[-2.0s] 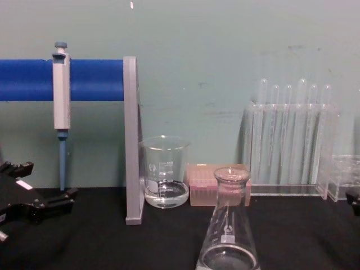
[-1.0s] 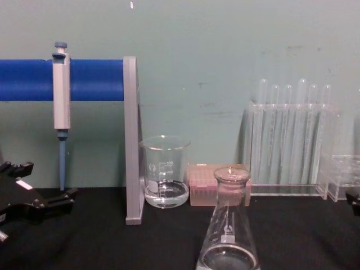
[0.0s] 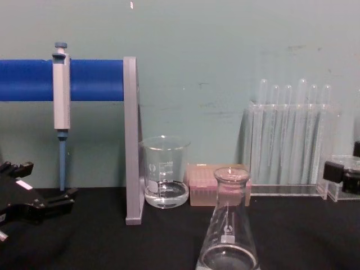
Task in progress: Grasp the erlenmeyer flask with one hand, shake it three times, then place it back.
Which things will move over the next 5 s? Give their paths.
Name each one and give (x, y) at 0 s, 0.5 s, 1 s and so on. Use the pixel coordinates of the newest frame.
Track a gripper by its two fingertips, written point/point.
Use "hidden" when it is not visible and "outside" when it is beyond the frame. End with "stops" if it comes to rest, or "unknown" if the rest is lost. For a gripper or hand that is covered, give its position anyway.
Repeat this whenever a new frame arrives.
robot's right gripper: (328, 168)/(358, 147) (298, 187)/(322, 164) (271, 206)/(293, 183) (247, 214)/(269, 190) (228, 212)/(249, 187) (216, 208)/(237, 183) (212, 204)/(233, 179) (212, 202)/(233, 178) stops

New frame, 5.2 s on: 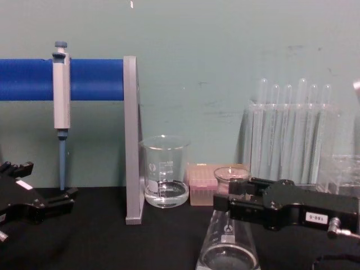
glass erlenmeyer flask: (229, 233) (230, 232) (228, 225) (227, 196) (242, 164) (268, 160) (294, 156) (297, 156) (266, 159) (235, 163) (224, 162)
robot's right gripper: (214, 198)/(230, 182) (218, 195)/(228, 185) (218, 195)/(228, 184) (212, 155)/(224, 147) (242, 100)/(258, 95) (294, 102)/(314, 99) (307, 109)/(327, 107) (287, 111)/(306, 107) (208, 122)/(222, 114) (176, 132)/(190, 121) (250, 105)/(266, 100)

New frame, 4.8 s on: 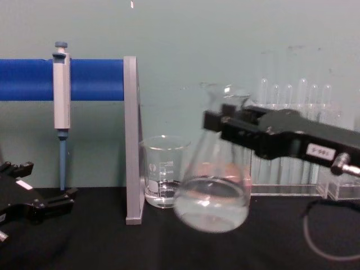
glass erlenmeyer flask: (217, 165) (236, 157) (256, 150) (260, 147) (226, 156) (281, 146) (318, 139) (283, 149) (252, 158) (241, 165) (240, 178)
robot's right gripper: (206, 117)/(220, 109) (313, 95)/(332, 90) (338, 93)/(358, 89) (252, 99)/(268, 93) (204, 108)/(218, 101) (253, 98)/(268, 93) (332, 94)/(350, 91) (303, 99)/(320, 95) (241, 113)/(255, 107) (233, 117)/(247, 111) (230, 129)/(243, 122)

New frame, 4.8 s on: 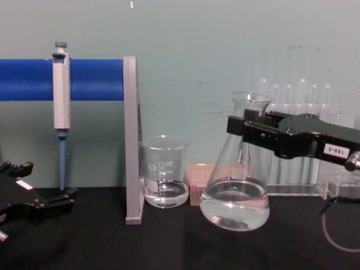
glass erlenmeyer flask: (240, 168) (240, 193) (237, 210) (234, 224) (232, 229) (232, 232) (232, 234) stops
robot's right gripper: (232, 121)/(245, 114) (230, 147)/(242, 139) (226, 171)/(238, 162) (220, 185)/(232, 175) (218, 192)/(229, 181) (217, 197)/(228, 186) (218, 198)/(229, 188) (219, 198)/(230, 187) (219, 198)/(230, 187) (217, 200)/(232, 185) (213, 205)/(237, 182)

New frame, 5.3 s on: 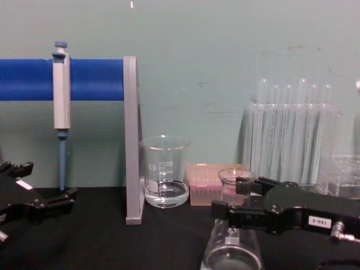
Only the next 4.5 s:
robot's right gripper: (213, 205)/(237, 182) (218, 211)/(242, 188) (244, 228)/(266, 204) (293, 194)/(319, 175) (301, 138)/(339, 127) (297, 189)/(336, 180) (301, 196)/(341, 188) stops

